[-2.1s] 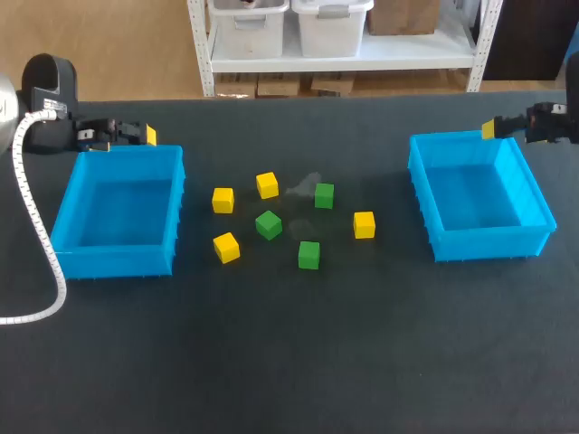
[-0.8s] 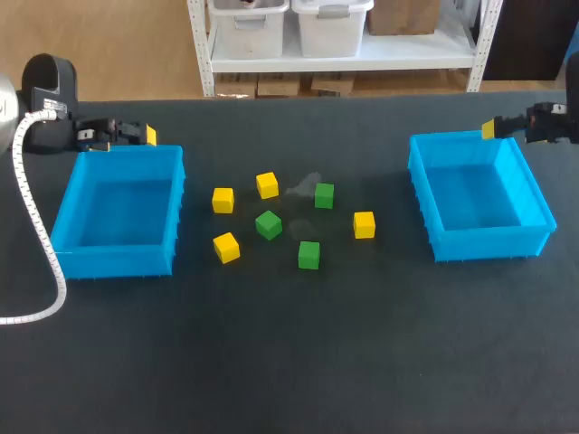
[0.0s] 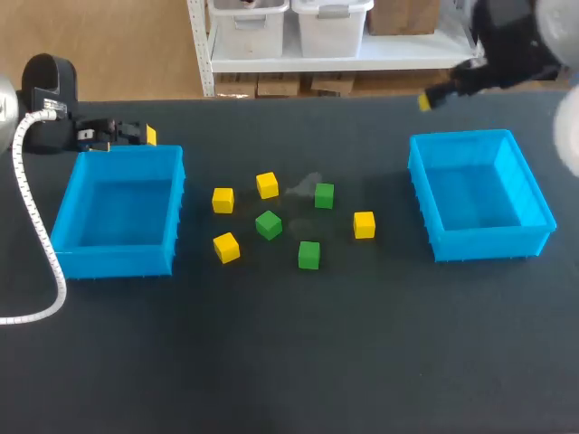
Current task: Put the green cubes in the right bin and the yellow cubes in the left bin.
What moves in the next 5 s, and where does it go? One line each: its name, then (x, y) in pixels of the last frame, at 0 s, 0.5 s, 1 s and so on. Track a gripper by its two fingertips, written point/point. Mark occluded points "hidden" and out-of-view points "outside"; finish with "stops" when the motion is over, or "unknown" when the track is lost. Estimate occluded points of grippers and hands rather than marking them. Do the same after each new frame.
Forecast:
green cube: (324, 196) (324, 196) (324, 196) (324, 196) (324, 196) (324, 196) (324, 196) (324, 196) (326, 195) (358, 171) (396, 143)
robot's right gripper: (422, 104)/(465, 89) (361, 117)/(401, 89) (336, 139)/(371, 106) (325, 157)/(358, 123) (319, 175)/(349, 142) (313, 194)/(341, 161) (312, 199)/(338, 167) (316, 204)/(340, 177) (325, 201)/(335, 190) (334, 172)/(345, 161) (380, 138)/(394, 128)

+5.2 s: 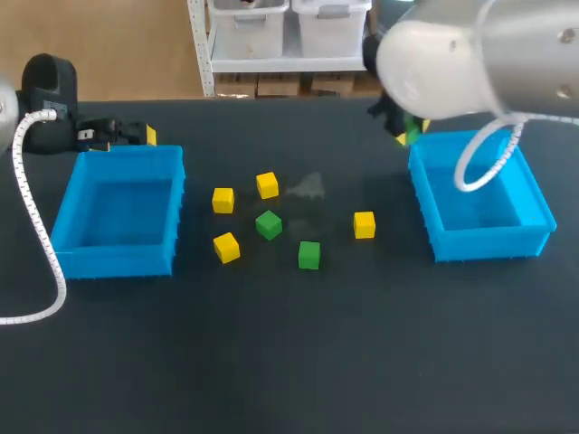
green cube: (412, 131) (470, 158) (478, 179) (474, 205) (474, 205) (474, 205) (474, 205) (474, 205) hidden hidden hidden
robot's right gripper: (403, 140)/(418, 130) (462, 164)/(480, 158) (469, 184)/(487, 179) (445, 180)/(491, 165) (398, 161)/(442, 131) (348, 177)/(378, 137) (317, 207)/(335, 163) (306, 237)/(321, 193) (309, 258)/(323, 214) (306, 271)/(320, 228) (307, 277)/(321, 237)

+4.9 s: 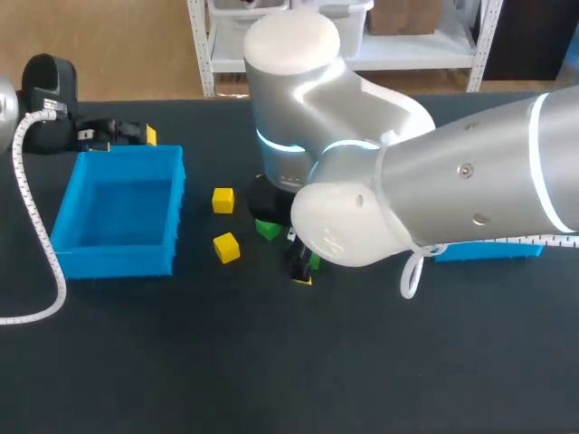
green cube: (308, 255) (310, 252) (319, 213) (366, 174) (414, 151) (456, 167) (448, 204) (441, 207) stops
robot's right gripper: (307, 279)/(321, 236) (312, 258)/(317, 242) (320, 220)/(327, 205) (352, 171)/(363, 158) (413, 154)/(429, 143) (452, 170)/(471, 163) (443, 171)/(477, 158) (388, 153)/(433, 122) (317, 150)/(352, 114) (274, 174)/(304, 138) (261, 201)/(288, 165)

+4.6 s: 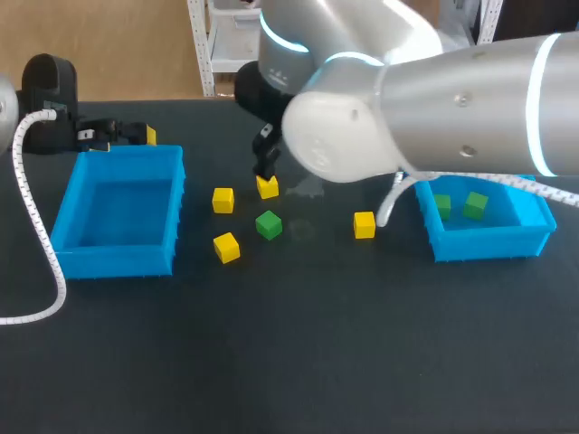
green cube: (269, 225) (269, 225) (269, 225) (269, 225) (269, 225) (275, 218) (288, 183) (334, 161) (389, 144) (440, 144) (471, 160)
robot's right gripper: (269, 180)/(297, 144) (263, 206)/(289, 171) (256, 225)/(287, 192) (254, 237)/(291, 209) (256, 236)/(287, 213) (268, 223)/(281, 214) (275, 185)/(289, 176) (315, 146)/(331, 138) (380, 133)/(397, 126) (430, 145)/(450, 141) (465, 163)/(485, 163)

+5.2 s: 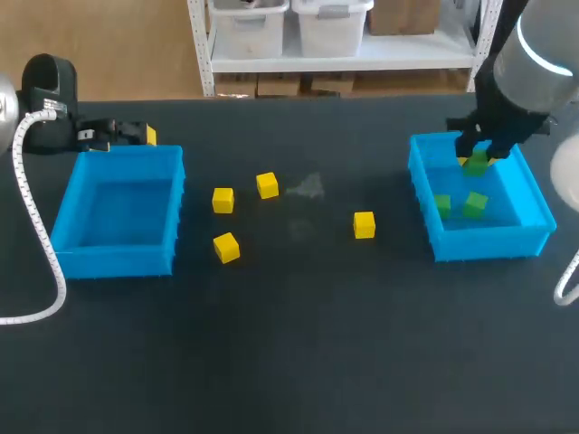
green cube: (475, 163) (462, 193) stops
robot's left gripper: (108, 147)/(151, 142) (108, 147)/(151, 142) (108, 147)/(151, 142) (108, 146)/(151, 141) (120, 108)/(157, 122) (145, 87)/(175, 110) (181, 83)/(207, 112) (213, 101)/(231, 133) (222, 124)/(240, 156) (224, 147)/(244, 179) (240, 160)/(259, 193)
robot's right gripper: (465, 161)/(484, 162) (448, 155)/(497, 156) stops

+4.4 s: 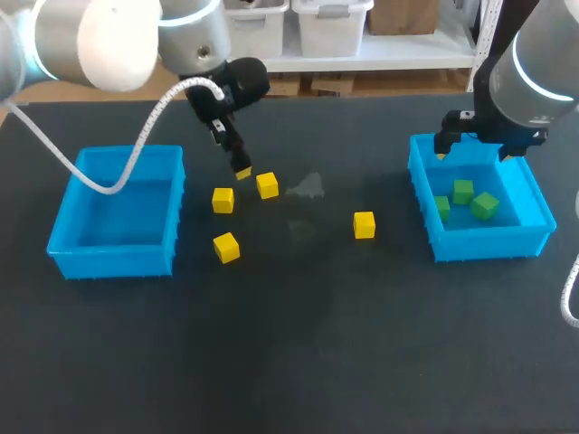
yellow cube: (267, 185) (267, 185) (267, 185) (267, 185) (267, 185) (268, 185) (243, 154) (217, 123) (178, 117) (128, 141) (112, 169)
robot's left gripper: (222, 144)/(242, 176) (237, 158)/(256, 191) (247, 163)/(265, 197) (258, 166)/(276, 199) (257, 172)/(275, 202) (263, 182)/(270, 193) (253, 154)/(261, 164) (219, 115)/(230, 125) (169, 115)/(183, 124) (118, 142)/(134, 148) (103, 171)/(119, 176)

